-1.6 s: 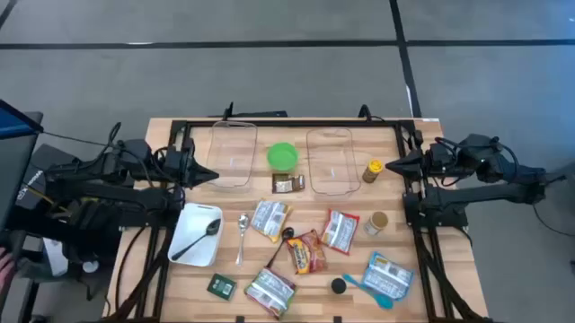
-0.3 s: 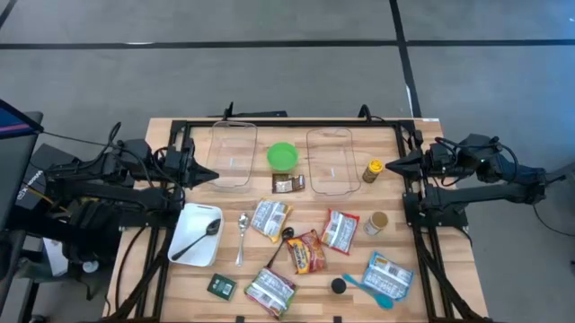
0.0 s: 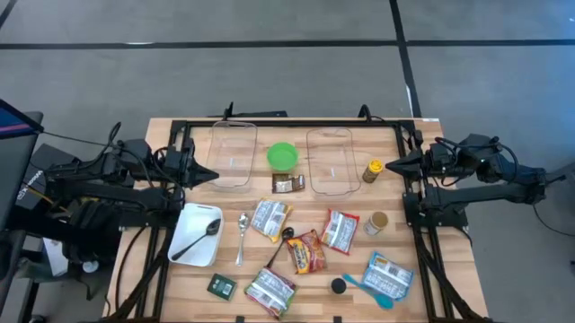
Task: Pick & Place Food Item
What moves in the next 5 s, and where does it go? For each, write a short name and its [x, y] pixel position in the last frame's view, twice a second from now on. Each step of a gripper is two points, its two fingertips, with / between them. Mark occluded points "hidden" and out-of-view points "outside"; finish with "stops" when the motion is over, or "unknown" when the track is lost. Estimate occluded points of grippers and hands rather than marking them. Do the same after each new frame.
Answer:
robot's left gripper: [222, 175]/[222, 175] [222, 175]/[222, 175] [222, 175]/[222, 175] [222, 175]/[222, 175] [222, 175]/[222, 175] [222, 175]/[222, 175] [222, 175]/[222, 175] [222, 175]/[222, 175] [214, 160]/[214, 160] [206, 152]/[206, 152] [225, 158]/[225, 158]
robot's right gripper: [384, 167]/[384, 167] [384, 167]/[384, 167] [384, 167]/[384, 167] [384, 167]/[384, 167] [384, 167]/[384, 167] [384, 167]/[384, 167] [384, 167]/[384, 167] [384, 166]/[384, 166] [391, 159]/[391, 159] [390, 155]/[390, 155] [394, 129]/[394, 129]

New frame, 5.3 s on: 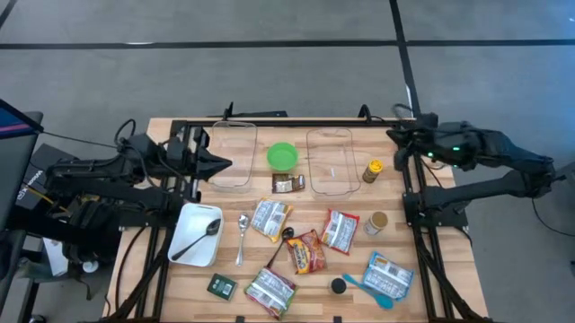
robot's left gripper: [234, 162]/[234, 162] [243, 155]/[243, 155] [241, 148]/[241, 148] [251, 154]/[251, 154] stops
robot's right gripper: [386, 132]/[386, 132] [371, 136]/[371, 136] [376, 139]/[376, 139] [379, 155]/[379, 155] [375, 165]/[375, 165] [375, 164]/[377, 162] [369, 163]/[382, 155] [370, 168]/[382, 160] [368, 172]/[380, 164] stops

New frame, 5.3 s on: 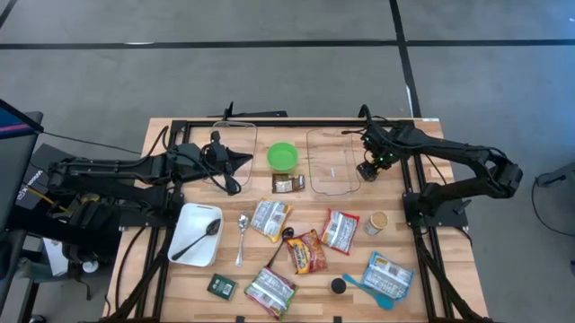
spice jar with yellow lid: [372, 171] [372, 171] [373, 170] [375, 170] [374, 160] [364, 147] [348, 145] [338, 145] [337, 148] stops
robot's right gripper: [367, 171]/[379, 164] [368, 171]/[378, 165] [368, 171]/[378, 165] [369, 171]/[378, 165] [373, 164]/[383, 158] [353, 139]/[362, 132] [340, 142]/[348, 135] [332, 149]/[340, 142] [331, 153]/[338, 145] stops

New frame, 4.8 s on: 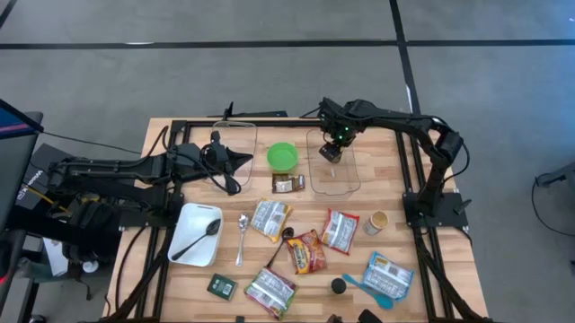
robot's left gripper: [253, 155]/[253, 155] [253, 155]/[253, 155] [253, 155]/[253, 155] [253, 155]/[253, 155] [253, 155]/[253, 155] [253, 156]/[253, 156] [253, 156]/[253, 156] [253, 156]/[253, 156] [253, 155]/[253, 155] [261, 177]/[261, 177] [266, 197]/[266, 197]
robot's right gripper: [331, 154]/[339, 146] [331, 154]/[339, 146] [331, 154]/[339, 145] [333, 153]/[342, 144] [331, 144]/[339, 134] [342, 140]/[350, 129] [356, 161]/[364, 150] [353, 171]/[359, 159] [343, 183]/[347, 168] [338, 192]/[341, 175] [330, 199]/[333, 183]

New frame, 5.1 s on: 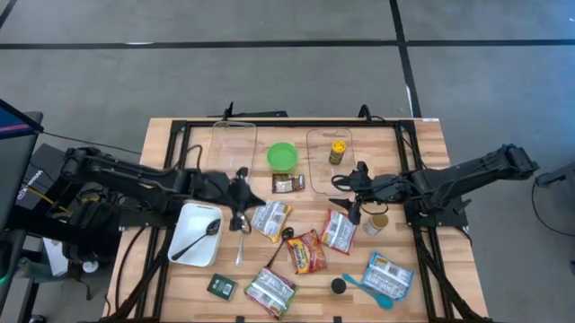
yellow snack bag: [270, 219] [270, 219] [270, 219] [270, 219] [270, 219] [272, 218] [273, 218] [272, 217] [273, 214] [260, 179] [243, 135]
robot's left gripper: [266, 205]/[266, 205] [265, 216]/[265, 216] [261, 216]/[260, 223] [261, 218]/[259, 231] [261, 219]/[258, 229] [260, 220]/[259, 227] [260, 222]/[259, 224] [260, 222]/[260, 223] [263, 212]/[263, 212] [247, 172]/[247, 172] [231, 130]/[231, 130]

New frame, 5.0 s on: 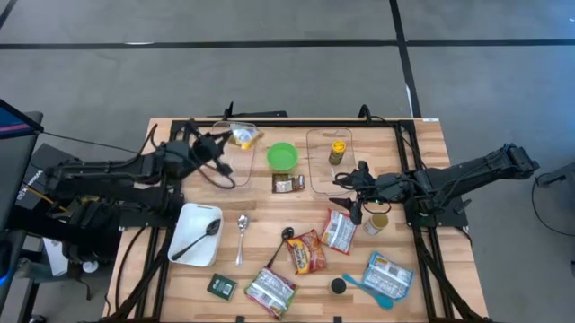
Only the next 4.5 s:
yellow snack bag: [243, 135] [238, 137] [233, 138] [232, 140] [235, 142] [235, 146] [235, 149] [235, 151] stops
robot's left gripper: [231, 130]/[231, 130] [227, 128]/[228, 129] [226, 129]/[227, 129] [231, 134]/[231, 134] [232, 134]/[232, 134] [231, 135]/[231, 136] [232, 138]/[234, 140] [228, 145]/[231, 150] [234, 150]/[237, 155] [249, 149]/[251, 154]

